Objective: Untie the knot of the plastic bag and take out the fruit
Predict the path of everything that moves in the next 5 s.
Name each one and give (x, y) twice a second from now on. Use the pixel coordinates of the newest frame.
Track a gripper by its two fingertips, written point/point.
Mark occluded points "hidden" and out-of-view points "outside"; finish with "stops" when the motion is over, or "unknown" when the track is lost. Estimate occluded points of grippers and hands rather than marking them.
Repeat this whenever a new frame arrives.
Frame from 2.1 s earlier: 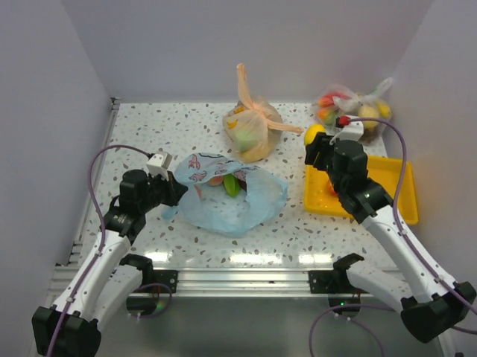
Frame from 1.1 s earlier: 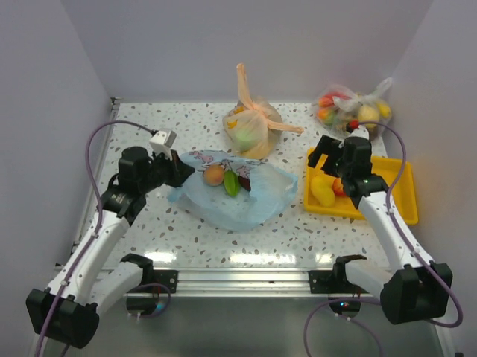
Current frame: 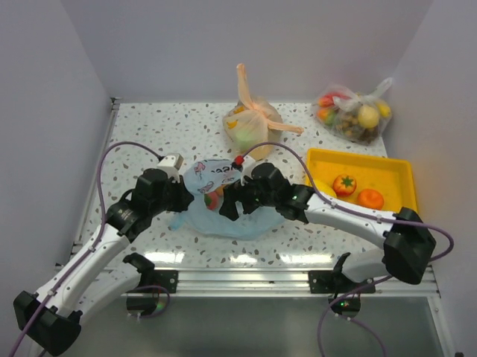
pink peach with a leaf: (213, 200) (212, 199) (211, 200) (217, 205) (232, 198) (260, 173) (324, 158) (323, 167) stops
robot's left gripper: (193, 197)/(193, 197) (193, 197)/(193, 197) (194, 200)/(194, 200) (190, 198)/(190, 198) (185, 189)/(185, 189) (182, 188)/(182, 188) (181, 186)/(181, 186) (180, 184)/(180, 184) stops
robot's right gripper: (220, 211)/(238, 199) (208, 198)/(229, 197) (199, 195)/(216, 196) (210, 201)/(226, 200) (220, 197)/(236, 192) (246, 172)/(265, 167) (323, 145)/(342, 152) (319, 159)/(342, 170) (282, 144)/(309, 141) (217, 202)/(234, 183) (213, 213)/(226, 196)

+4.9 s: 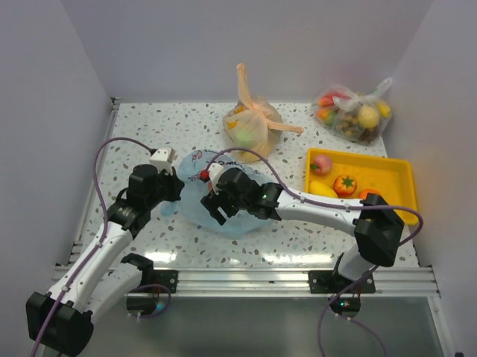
orange-pink peach: (219, 187) hidden hidden hidden hidden (229, 178) (243, 155) hidden hidden (357, 178) (357, 178)
robot's right gripper: (212, 214)/(226, 197) (209, 200)/(224, 184) (208, 190)/(226, 175) (214, 182)/(223, 176) (217, 194)/(226, 185) (224, 198)/(234, 187) (290, 136)/(306, 134) (342, 156)/(355, 162) (334, 158)/(357, 170) (269, 152)/(295, 145) (236, 183)/(258, 166)

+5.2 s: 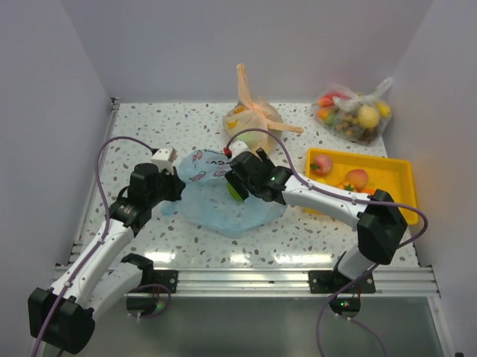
light blue plastic bag: (227, 193) (226, 191) (214, 195) (221, 191) (225, 192) (227, 195) (229, 199) (230, 201) (228, 200) stops
green starfruit: (236, 187) (238, 187) hidden (217, 199) (217, 200) (219, 202) (223, 204) hidden hidden (223, 203) (221, 202)
robot's right gripper: (245, 185)/(266, 170) (258, 181)/(258, 181) (227, 181)/(227, 180) (266, 186)/(268, 185) (240, 181)/(261, 166) (232, 213)/(241, 204) (252, 236)/(259, 227) (223, 209)/(235, 201) (219, 199)/(237, 192) (214, 203)/(230, 197) (218, 204)/(228, 198)

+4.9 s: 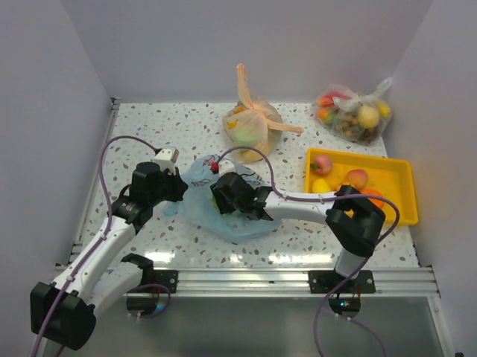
green starfruit: (222, 202) (218, 199) (273, 138) (339, 157) (338, 176) stops
dark red apple: hidden (252, 207) (252, 207) (252, 207) (252, 207) (252, 207) (252, 207) (250, 208) (247, 208) hidden (236, 205)
robot's right gripper: (218, 203)/(228, 198) (218, 202)/(225, 193) (272, 143)/(284, 139) (338, 152)/(348, 157) (332, 158)/(353, 172) (301, 140)/(327, 143) (247, 169)/(271, 155) (224, 215)/(237, 194) (237, 211)/(251, 192) (245, 214)/(257, 197) (225, 209)/(238, 191)

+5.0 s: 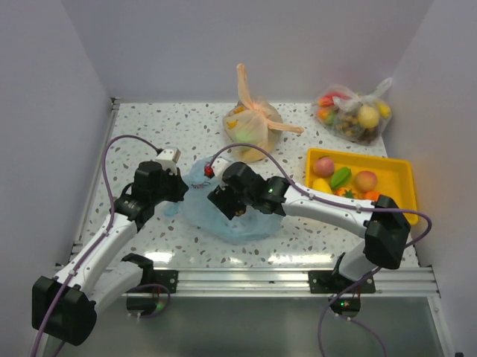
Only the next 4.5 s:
light blue plastic bag: (227, 200) (229, 199) (229, 199) (229, 199) (229, 199) (227, 199) (211, 198) (202, 202) (200, 205) (198, 208)
dark red apple: (236, 205) (247, 164) (335, 160) hidden (384, 181) (381, 176) hidden (382, 175) stops
robot's left gripper: (187, 187)/(187, 187) (187, 187)/(187, 187) (187, 186)/(187, 186) (187, 185)/(187, 185) (187, 184)/(187, 184) (184, 183)/(184, 183) (164, 188)/(164, 188) (148, 201)/(163, 198) (115, 202)/(141, 195) (92, 208)/(117, 198)
robot's right gripper: (222, 208)/(236, 190) (234, 159)/(254, 145) (348, 135)/(370, 145) (383, 166)/(397, 183) (381, 160)/(398, 180) (368, 129)/(389, 148) (348, 146)/(381, 150) (350, 174)/(383, 176) (362, 191)/(396, 193) (365, 198)/(399, 200)

